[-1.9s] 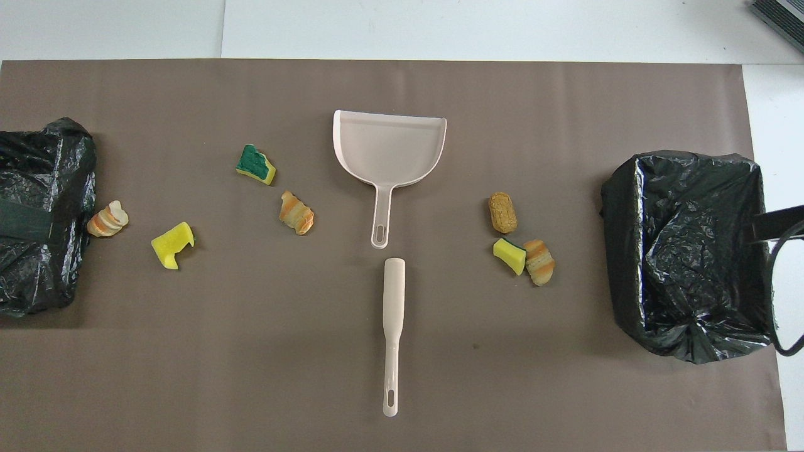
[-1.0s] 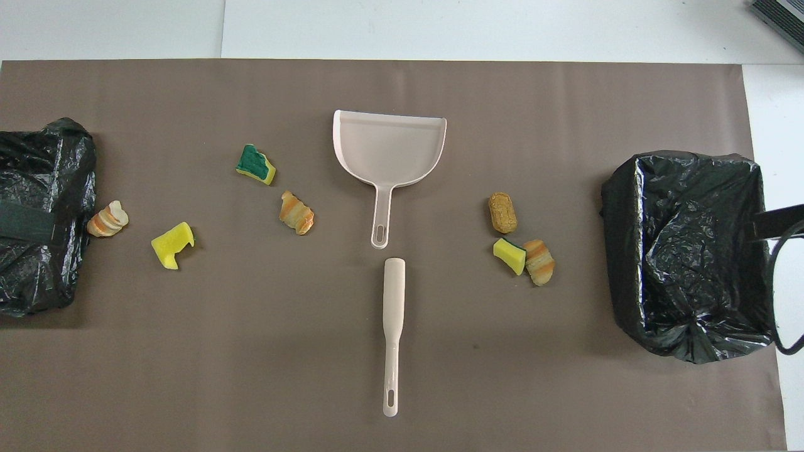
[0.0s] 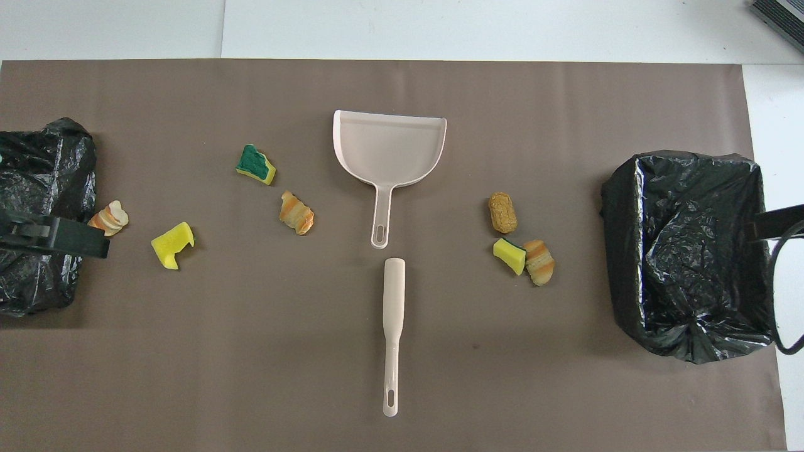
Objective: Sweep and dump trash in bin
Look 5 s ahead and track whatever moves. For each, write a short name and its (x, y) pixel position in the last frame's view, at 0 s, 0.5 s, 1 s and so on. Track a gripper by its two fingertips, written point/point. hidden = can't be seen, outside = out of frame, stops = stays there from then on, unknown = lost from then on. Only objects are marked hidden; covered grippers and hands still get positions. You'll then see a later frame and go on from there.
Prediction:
pale pink hand brush: (393, 334) (393, 334) (393, 334) (393, 334) (393, 334) (375, 337) (311, 292) (252, 262) (235, 234) (244, 171) (257, 139)
green-topped sponge piece: (255, 164) (255, 164) (255, 164) (255, 164) (255, 164) (255, 164) (253, 162) (242, 149) (243, 143) (246, 143) hidden
striped bread piece: (297, 213) (297, 213) (297, 213) (297, 213) (297, 213) (297, 213) (290, 208) (255, 178) (256, 169) (256, 170) (251, 175)
robot's left gripper: (97, 246)/(17, 239) (247, 305)/(182, 293) (348, 341)/(293, 333) (413, 355)/(365, 350) (405, 361)/(378, 357) (379, 366)/(366, 365) (317, 315)/(304, 316) (259, 290)/(246, 291) (240, 261)/(226, 263) (262, 195)/(250, 200) (276, 149)/(267, 157)
robot's right gripper: outside/(751, 232) outside/(752, 232) outside/(739, 233) (691, 193)/(628, 187) (523, 166)/(474, 148) (428, 192)/(383, 178) (407, 210)/(361, 198) (403, 213)/(359, 203) (394, 224)/(369, 220) (388, 222)/(372, 220) (428, 213)/(410, 218)

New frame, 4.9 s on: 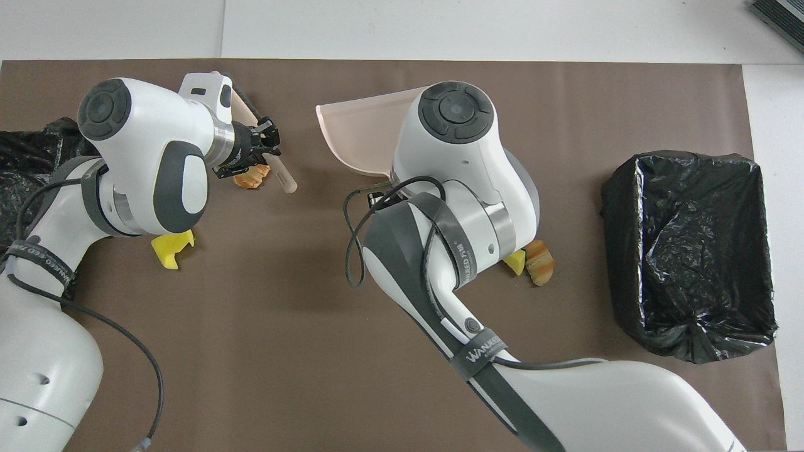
pale pink dustpan: (384, 147) (406, 202) (397, 242) (381, 257) (376, 257) stops
pale pink hand brush: (256, 134) (259, 159) (248, 218) (223, 249) (163, 234) (101, 241) (119, 246) (102, 241) (84, 246) (87, 266) (133, 270)
green-topped sponge piece: hidden hidden hidden hidden hidden (114, 241) (137, 239) (162, 239) (177, 240) stops
striped bread piece: (251, 175) hidden hidden (222, 277) stops
notched yellow sponge piece: (172, 244) (172, 244) hidden hidden hidden (109, 256) hidden hidden (102, 257) (104, 259) hidden
robot's left gripper: (275, 150)/(266, 158) (283, 171)/(274, 178) (265, 244)/(254, 250) (242, 278)/(229, 283) (169, 263)/(155, 265) (95, 272)/(80, 269) (111, 277)/(95, 273) (103, 269)/(85, 264) (77, 273)/(60, 270) (85, 296)/(69, 295) (131, 299)/(116, 297)
robot's right gripper: (414, 211)/(396, 213) (478, 240)/(467, 253) (475, 261)/(469, 277) (452, 272)/(448, 288) (450, 274)/(445, 290) stops

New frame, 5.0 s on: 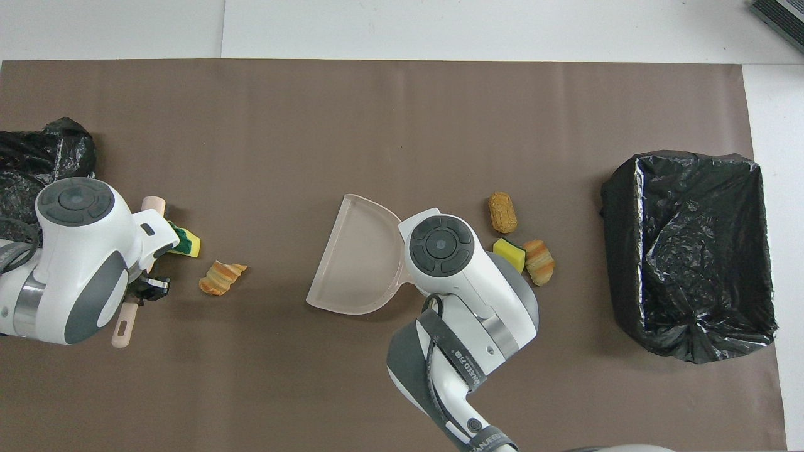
pale pink hand brush: (138, 270) (172, 265) (114, 249) (85, 247) (128, 265) (198, 282) (183, 282) (198, 286) (273, 294) (325, 295) (314, 283)
green-topped sponge piece: (181, 241) (221, 244) (221, 244) (221, 244) (221, 244) (253, 245) (270, 244) (274, 244) (332, 259) (379, 275) (379, 274)
striped bread piece: (222, 277) (222, 277) (222, 277) (222, 277) (222, 277) (250, 283) (263, 285) (266, 285) (312, 301) (359, 305) (358, 306)
notched yellow sponge piece: hidden hidden (181, 264) (181, 264) (182, 264) (225, 269) (239, 274) (242, 275) (299, 281) (350, 287) (355, 286)
striped bread piece: hidden hidden (108, 226) hidden hidden hidden (229, 247) (229, 247) (298, 252) (355, 255) (354, 255)
robot's left gripper: (141, 299)/(126, 298) (175, 295)/(159, 295) (120, 282)/(103, 283) (70, 272)/(53, 271) (100, 295)/(84, 293) (210, 309)/(195, 310) (199, 310)/(183, 312) (194, 319)/(180, 323) (284, 319)/(271, 321) (338, 320)/(325, 322) (328, 310)/(315, 312)

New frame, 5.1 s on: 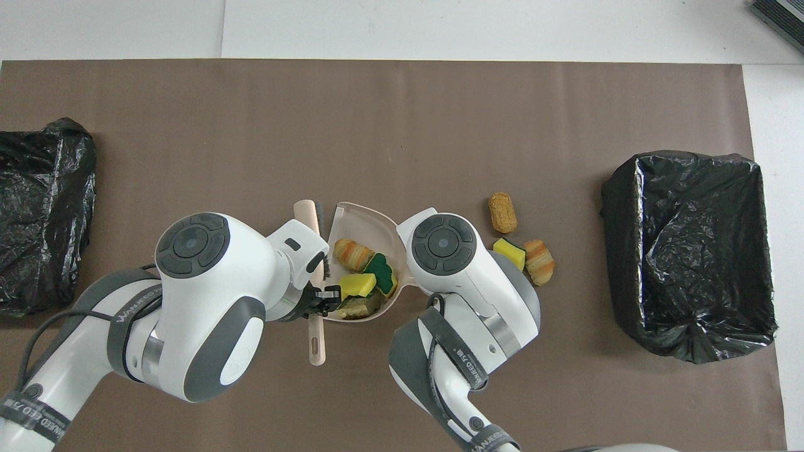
pale pink dustpan: (372, 264) (413, 241) (540, 202) (734, 230) (785, 245) (789, 256) (790, 260) (797, 258) (798, 247) (733, 202) (599, 178)
pale pink hand brush: (312, 280) (261, 287) (271, 337) (328, 391) (342, 417) stops
green-topped sponge piece: (379, 274) (420, 252) (544, 219) (735, 249) hidden (798, 272) (762, 268) (740, 252) (737, 254) (737, 255) hidden
striped bread piece: (358, 306) (394, 282) (510, 250) (705, 285) (780, 299) (770, 305) (768, 307) (722, 303) (716, 303) (716, 303) hidden
notched yellow sponge piece: (356, 286) (390, 262) (512, 225) (711, 255) (779, 271) (770, 280) (723, 286) (722, 281) (722, 280) (722, 280) hidden
striped bread piece: (354, 255) (394, 228) (515, 186) (700, 214) (775, 236) (771, 249) (697, 263) (687, 265) (687, 265) (687, 265) hidden
robot's left gripper: (323, 309)/(310, 311) (275, 317)/(260, 320) (284, 367)/(269, 370) (339, 418)/(325, 421) (349, 446)/(336, 447) (353, 448)/(339, 449) (367, 420)/(320, 422) (314, 320)/(257, 322) (204, 277)/(133, 272) (149, 247)/(72, 239) (138, 239)/(62, 228)
robot's right gripper: (446, 276)/(442, 292) (492, 261)/(486, 277) (638, 239)/(630, 257) outside outside outside outside outside outside outside (675, 256)/(653, 267)

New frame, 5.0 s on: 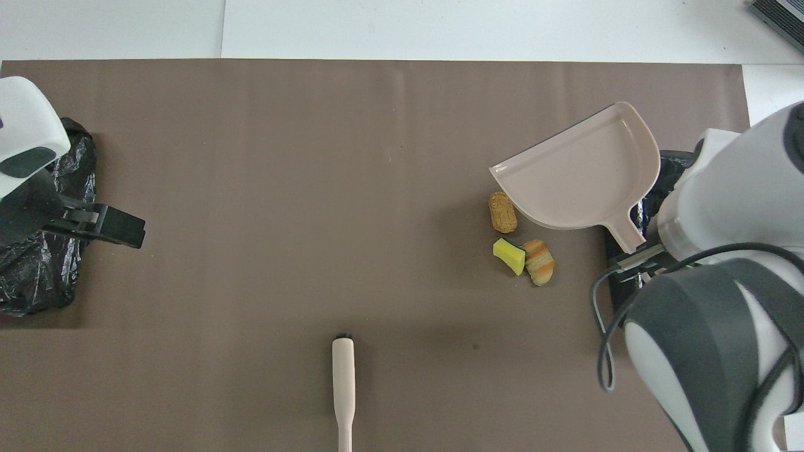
pale pink dustpan: (587, 176) (466, 184) (372, 198) (341, 203) stops
pale pink hand brush: (344, 413) (344, 413) (344, 413) (344, 413) (344, 413) (344, 413) (344, 413) (344, 413) (344, 413) (350, 414) (423, 391)
robot's left gripper: (136, 238)/(60, 226) (112, 233)/(36, 224) (107, 232)/(30, 224) (91, 230)/(14, 225) (87, 230)/(9, 226) (89, 229)/(11, 225) (179, 205)/(112, 198) (327, 234)/(275, 228) (346, 246)/(299, 241) (349, 246)/(304, 241) (350, 248)/(312, 244)
robot's right gripper: (658, 257)/(636, 266) (480, 249)/(461, 251) (370, 268)/(353, 268) (350, 266)/(333, 266) (360, 264)/(318, 264) (372, 345)/(314, 348) (376, 444)/(322, 449) outside outside outside outside

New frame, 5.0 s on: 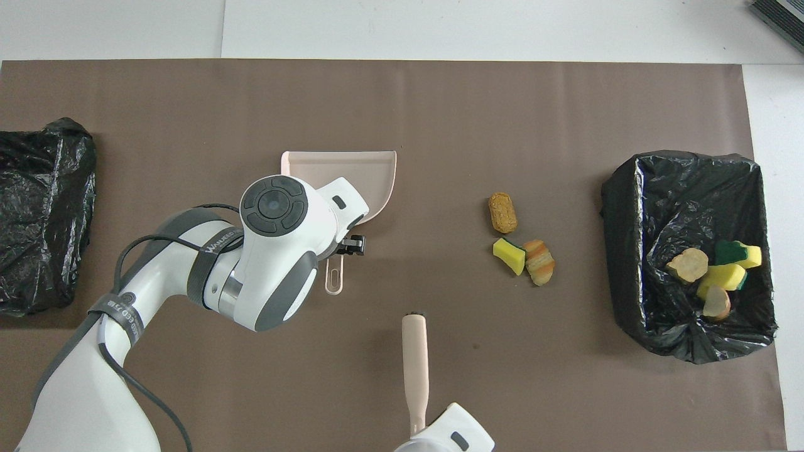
pale pink dustpan: (338, 201) (338, 201) (340, 198) (342, 209) (344, 248) (357, 283) (357, 284) (357, 284) (357, 278) (350, 267) (350, 267)
pale pink hand brush: (417, 395) (534, 312) (576, 273) (543, 278) (471, 285) (482, 279) (464, 301) (425, 314) (486, 266) (519, 220) (455, 254)
golden brown nugget: (503, 212) (503, 212) (503, 212) (502, 212) (457, 203) (457, 203) (457, 203) (457, 203) (457, 203) (447, 209) (406, 235)
small yellow sponge piece: (509, 256) (509, 256) (509, 256) (503, 255) (428, 265) (408, 289) (408, 289) hidden (335, 270) (329, 260) (329, 260)
striped bread piece: (539, 262) (539, 262) (539, 262) (525, 264) (451, 273) (431, 281) (428, 282) (353, 289) (360, 277) (354, 266) (353, 266)
robot's left gripper: (350, 248)/(312, 244) (349, 250)/(313, 247) (340, 247)/(324, 245) (309, 258)/(296, 249) (289, 281)/(282, 267) (296, 317)/(289, 302) (298, 320)/(291, 305) (299, 322)/(292, 307) (300, 313)/(293, 299) (293, 301)/(286, 286) (292, 300)/(285, 286)
robot's right gripper: outside (548, 369)/(532, 369) (589, 317)/(575, 318) (556, 318)/(543, 320) (484, 328)/(471, 330) (499, 322)/(486, 323) (484, 346)/(471, 350) (435, 369)/(423, 372) (516, 308)/(503, 313) (547, 248)/(535, 254) (458, 301)/(447, 305)

